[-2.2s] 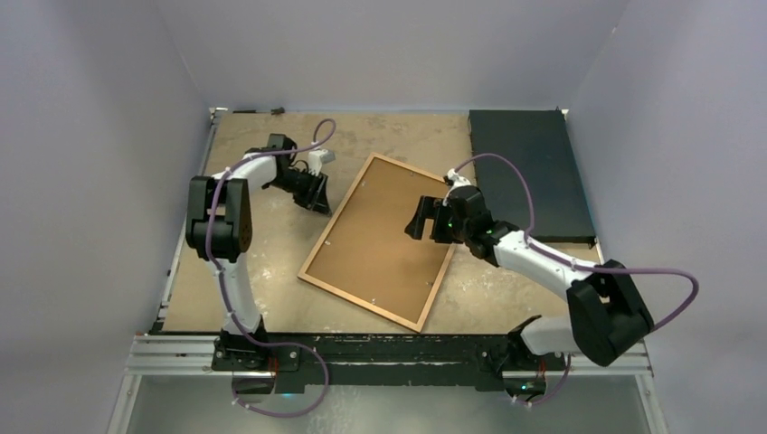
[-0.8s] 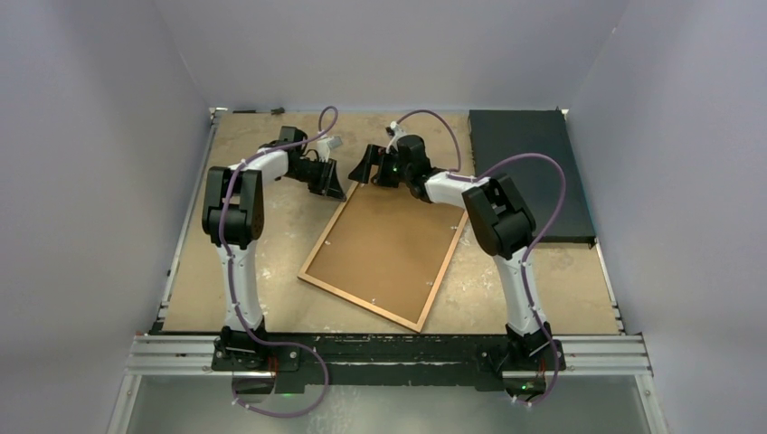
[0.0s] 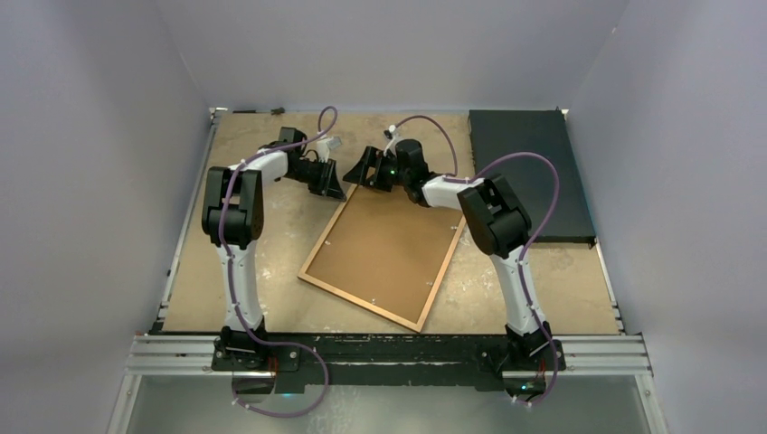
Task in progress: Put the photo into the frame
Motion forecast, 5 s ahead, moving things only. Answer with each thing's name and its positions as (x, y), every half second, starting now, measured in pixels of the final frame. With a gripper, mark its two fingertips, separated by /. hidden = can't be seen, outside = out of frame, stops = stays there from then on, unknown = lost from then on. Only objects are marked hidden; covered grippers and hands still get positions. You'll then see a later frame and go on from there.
wooden picture frame: (391, 236) (391, 236) (391, 236) (391, 236) (391, 236) (391, 236) (391, 236) (389, 234) (375, 221) (367, 223) (367, 223)
robot's left gripper: (344, 198)/(346, 199) (344, 198)/(346, 199) (344, 198)/(346, 199) (344, 199)/(346, 199) (343, 199)/(345, 200) (331, 204)/(333, 205) (320, 228)/(323, 230) (319, 238)/(320, 240) (324, 262)/(325, 265) (337, 258)/(338, 262) (283, 175)/(286, 176)
robot's right gripper: (344, 179)/(362, 184) (346, 180)/(365, 183) (348, 175)/(367, 174) (344, 181)/(363, 180) (341, 184)/(358, 183) (358, 171)/(382, 171) (432, 227)/(462, 235) (425, 224)/(453, 233) (387, 176)/(413, 180) (362, 160)/(388, 160) (404, 213)/(432, 216)

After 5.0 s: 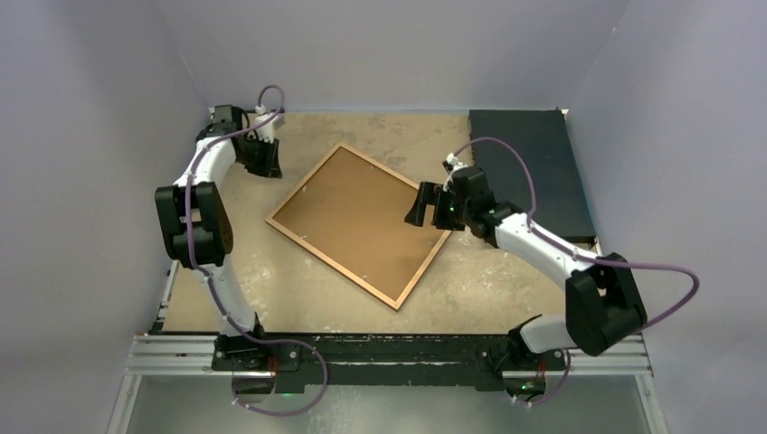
wooden picture frame: (367, 223) (367, 223) (372, 229) (376, 237) stops
robot's left gripper: (280, 175)/(283, 175) (286, 190)/(287, 190) (288, 220)/(289, 220) (285, 228)/(288, 229) (295, 232)/(298, 233) (292, 233)/(295, 233) stops
robot's right gripper: (407, 218)/(435, 221) (410, 246)/(437, 252) (419, 241)/(449, 245) (388, 198)/(415, 195) (321, 212)/(342, 203) (300, 222)/(317, 213) (298, 228)/(314, 219) (293, 232)/(309, 223) (288, 236)/(303, 227) stops

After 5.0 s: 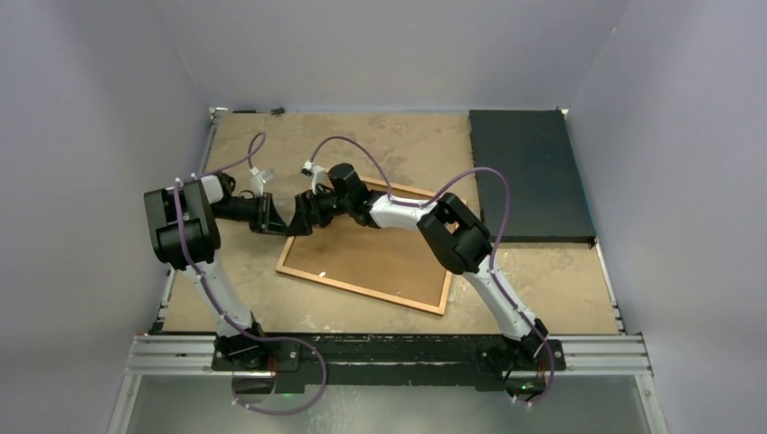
robot's left gripper: (290, 231)/(291, 231) (290, 231)/(291, 231) (285, 231)/(288, 231) (260, 206)/(278, 213) (255, 210)/(273, 218) (251, 217)/(271, 229) (267, 229)/(277, 263) (282, 238)/(281, 272) (295, 244)/(294, 277) (303, 234)/(302, 262) (314, 226)/(311, 236)
robot's right gripper: (287, 235)/(301, 225) (287, 235)/(301, 226) (318, 229)/(337, 210) (343, 294)/(358, 272) (346, 296)/(356, 281) (347, 291)/(351, 286) (345, 285)/(348, 281) (343, 270)/(346, 266) (338, 263)/(341, 260) (332, 257)/(335, 254) (329, 252)/(332, 249)

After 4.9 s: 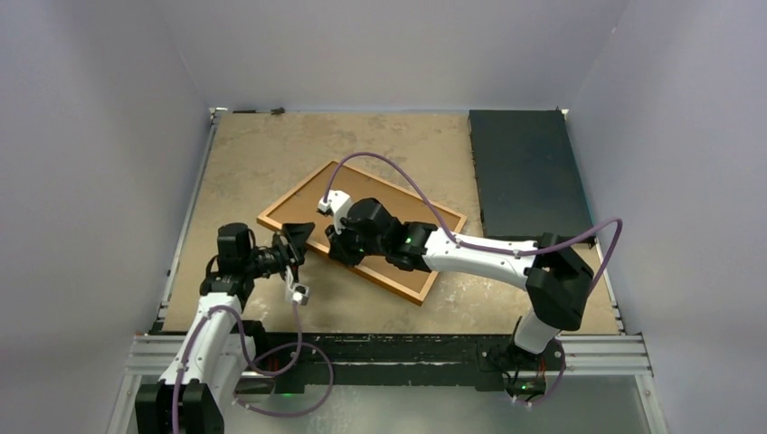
wooden picture frame: (368, 228) (367, 227) (362, 224) (357, 222) (351, 220) (343, 197) (361, 158) (392, 141) (410, 150) (398, 186) (385, 223)
robot's left gripper: (315, 226)/(312, 240) (312, 231)/(310, 237) (307, 218)/(305, 224) (303, 214)/(302, 221) (302, 199)/(299, 218) (266, 153)/(283, 190) (248, 143)/(281, 176) (248, 137)/(282, 160) (262, 158)/(290, 175) (262, 181)/(288, 200) (261, 193)/(287, 211)
robot's right gripper: (330, 254)/(332, 251) (320, 253)/(338, 231) (334, 257)/(348, 218) (341, 262)/(349, 234) (345, 243)/(348, 233) (329, 216)/(333, 207) (351, 143)/(358, 137) (401, 102)/(407, 101) (431, 133)/(437, 133) (424, 197)/(430, 199) (427, 221)/(433, 223)

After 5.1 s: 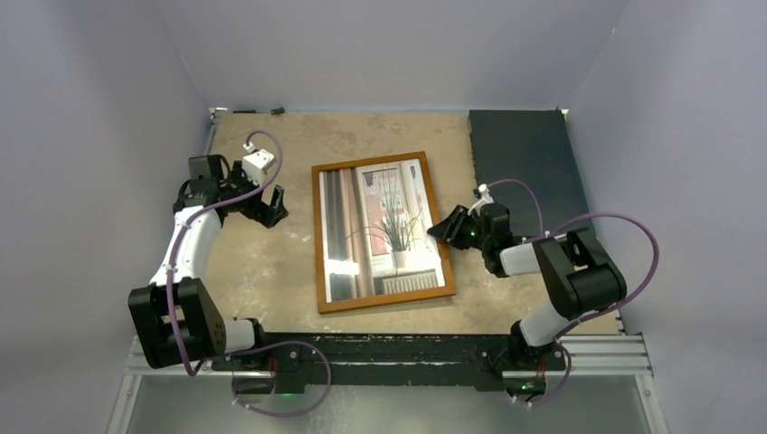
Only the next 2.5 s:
robot's left gripper: (261, 195)/(287, 212) (262, 198)/(289, 214) (263, 205)/(292, 210) (261, 214)/(293, 215) (260, 209)/(293, 210) (261, 199)/(295, 202)
robot's right gripper: (429, 229)/(436, 232) (425, 210)/(446, 219) (468, 165)/(498, 178) (506, 189)/(537, 204) (514, 188)/(545, 202) (505, 186)/(538, 196)

